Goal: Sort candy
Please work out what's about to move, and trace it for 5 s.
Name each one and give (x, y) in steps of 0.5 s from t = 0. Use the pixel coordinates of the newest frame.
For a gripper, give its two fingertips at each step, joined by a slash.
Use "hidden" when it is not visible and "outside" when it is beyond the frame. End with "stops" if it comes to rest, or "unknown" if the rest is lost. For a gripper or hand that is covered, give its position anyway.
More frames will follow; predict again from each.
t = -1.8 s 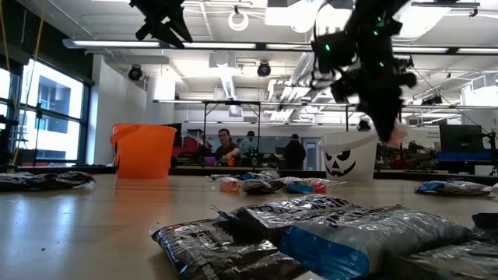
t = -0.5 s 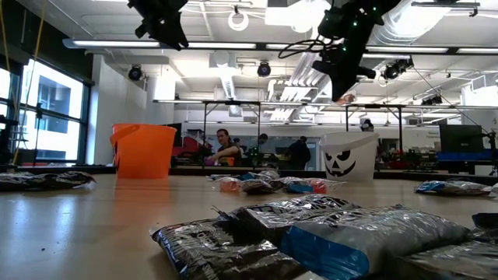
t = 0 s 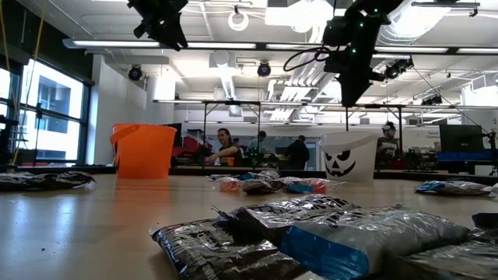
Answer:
robot's left gripper: (180, 50)/(186, 47) (176, 54)/(183, 51) (174, 56)/(180, 54) (174, 56)/(180, 53) (178, 53)/(185, 49) (190, 43)/(197, 37) stops
robot's right gripper: (344, 107)/(349, 108) (388, 99)/(394, 101) (404, 51)/(413, 58) (465, 12)/(471, 22) outside outside outside outside outside outside outside

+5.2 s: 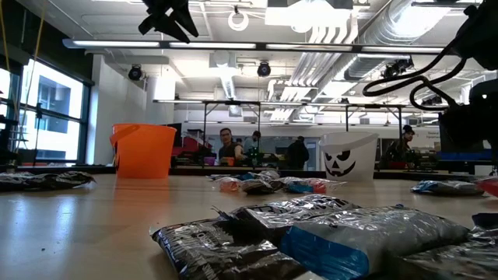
red candy in clear wrapper: (490, 187) (467, 145) (391, 74) (367, 64) (354, 70) (350, 80) (347, 83) (344, 86) (343, 86) (347, 91) (348, 94)
robot's left gripper: (190, 43)/(197, 37) (190, 42)/(196, 37) (190, 42)/(196, 38) (186, 45)/(191, 43) (185, 45)/(191, 42) (186, 40)/(192, 38) (181, 43)/(188, 41) stops
robot's right gripper: outside (486, 142)/(486, 142) (390, 74)/(390, 74) (358, 47)/(358, 47) (352, 77)/(352, 77) (347, 83)/(347, 83) (341, 86)/(346, 88) (337, 88)/(344, 89) (339, 90)/(344, 89) (348, 98)/(353, 97) (348, 99)/(355, 98)

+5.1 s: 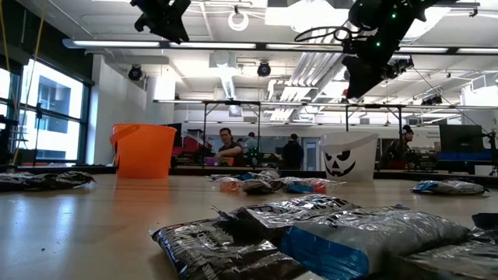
red candy in clear wrapper: (317, 186) (317, 186) (317, 186) (317, 186) (317, 186) (317, 186) (317, 186) (318, 186) (320, 185) (321, 183) (317, 112)
robot's left gripper: (181, 43)/(188, 41) (181, 43)/(187, 41) (174, 52)/(180, 51) (167, 60)/(173, 59) (171, 59)/(176, 56) (177, 44)/(182, 38) (165, 18)/(169, 11) (158, 7)/outside outside (151, 0)/outside (148, 3)/outside
robot's right gripper: (347, 99)/(355, 98) (356, 105)/(359, 102) (335, 90)/(347, 101) (350, 84)/(367, 98) (325, 117)/(342, 132) (337, 147)/(355, 156) (324, 149)/(345, 158) (310, 177)/(330, 178) (315, 197)/(333, 196) (327, 191)/(329, 191) (320, 116)/(320, 116)

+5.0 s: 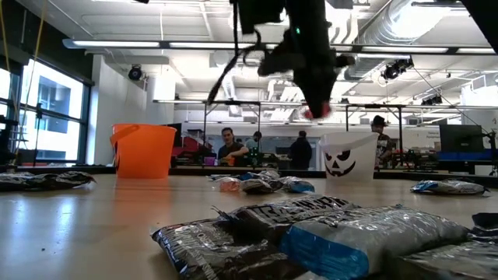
red candy in clear wrapper: (317, 112) (308, 82) (310, 65) (328, 71) (327, 71) (327, 67) (339, 81) (355, 110) hidden hidden hidden
robot's left gripper: (148, 3)/outside (145, 6)/(149, 2) (144, 2)/outside outside outside outside outside outside outside outside (134, 11)/(140, 9)
robot's right gripper: (320, 116)/(320, 116) (289, 68)/(290, 68) (313, 69)/(314, 69) (329, 78)/(329, 78) (325, 75)/(326, 76) (325, 70)/(326, 70) (344, 87)/(345, 88) (350, 120)/(351, 121) (353, 121)/(358, 121) (319, 88)/(327, 94) (287, 79)/(300, 87)

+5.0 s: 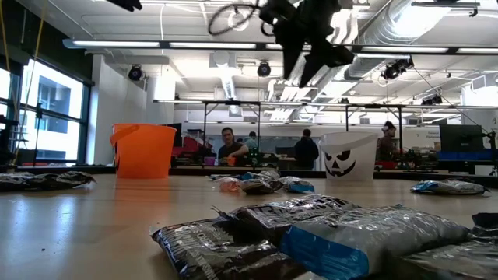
orange candy in clear wrapper: (230, 185) (230, 185) (230, 185) (230, 185) (227, 185) (223, 185) (221, 184) (221, 182) (226, 160) (233, 99) (249, 38)
robot's left gripper: (134, 11)/(140, 9) (124, 3)/outside outside (125, 1)/outside stops
robot's right gripper: (287, 79)/(300, 87) (265, 112)/(278, 121) (242, 128)/(257, 137) (241, 146)/(256, 154) (237, 148)/(253, 158) (225, 175)/(241, 184) (226, 199)/(240, 204) (235, 203)/(235, 203) (234, 166)/(234, 166) (237, 92)/(237, 92) (253, 30)/(253, 30)

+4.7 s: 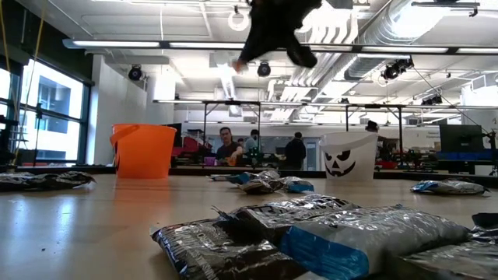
orange candy in clear wrapper: (238, 65) (256, 21) (260, 19) (300, 8) (320, 24) (339, 41) (350, 53) (348, 58) hidden hidden hidden
robot's left gripper: (125, 0)/outside (124, 2)/outside (123, 7)/(130, 2) (133, 4)/(139, 1) (147, 2)/outside (158, 5)/(165, 1) (161, 10)/(169, 6) (161, 10)/(168, 6) (163, 12)/(170, 8) (158, 27)/(162, 20) (116, 37)/(119, 28)
robot's right gripper: (242, 61)/(242, 61) (258, 18)/(258, 18) (261, 19)/(261, 19) (301, 10)/(301, 10) (342, 31)/(342, 31) (351, 49)/(351, 49) (352, 56)/(352, 56) (346, 61)/(349, 61) (346, 60)/(353, 62) (338, 40)/(345, 45) (336, 22)/(344, 28)

